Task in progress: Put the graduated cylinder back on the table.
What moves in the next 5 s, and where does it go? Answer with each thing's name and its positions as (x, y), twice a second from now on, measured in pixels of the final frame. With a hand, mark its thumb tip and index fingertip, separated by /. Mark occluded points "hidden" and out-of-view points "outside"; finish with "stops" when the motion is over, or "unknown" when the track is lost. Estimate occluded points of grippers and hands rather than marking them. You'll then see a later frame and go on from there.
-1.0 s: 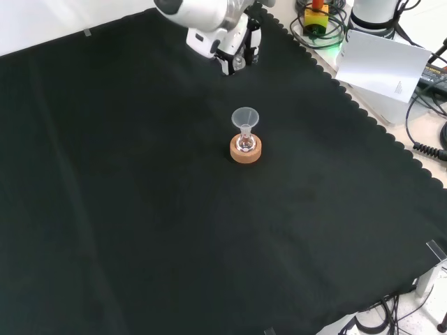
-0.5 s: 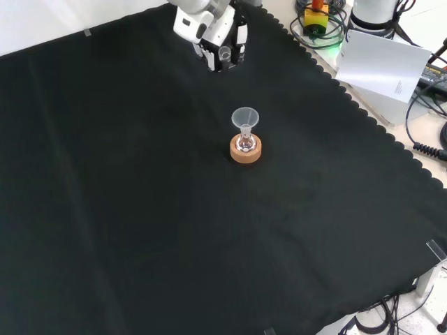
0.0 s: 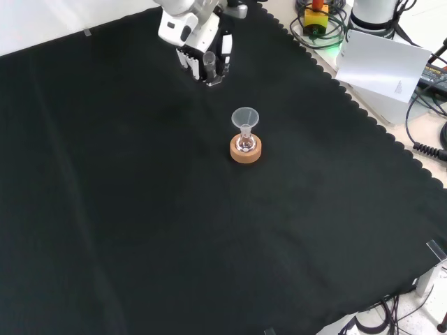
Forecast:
clear graduated cylinder: (211, 68) (203, 83) (194, 97) (187, 111) (184, 121) (178, 119) (177, 121) (178, 121) (178, 123) (176, 122) (175, 121)
five-fingered robot hand: (222, 73)/(203, 79) (214, 88)/(196, 94) (205, 104)/(188, 110) (198, 118)/(182, 124) (196, 128)/(179, 134) (189, 126)/(172, 131) (188, 128)/(171, 134) (188, 129)/(172, 134) (190, 130)/(171, 136) (191, 128)/(166, 134) (192, 125)/(161, 133)

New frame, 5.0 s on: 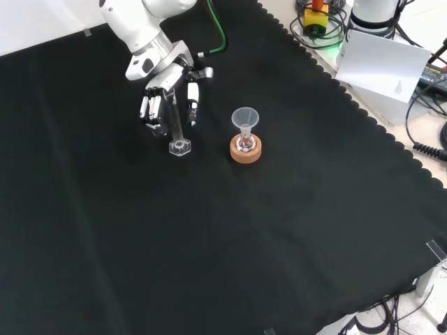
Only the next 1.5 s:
five-fingered robot hand: (192, 125)/(161, 133) (193, 118)/(148, 127) (186, 94)/(136, 98) (184, 76)/(133, 75)

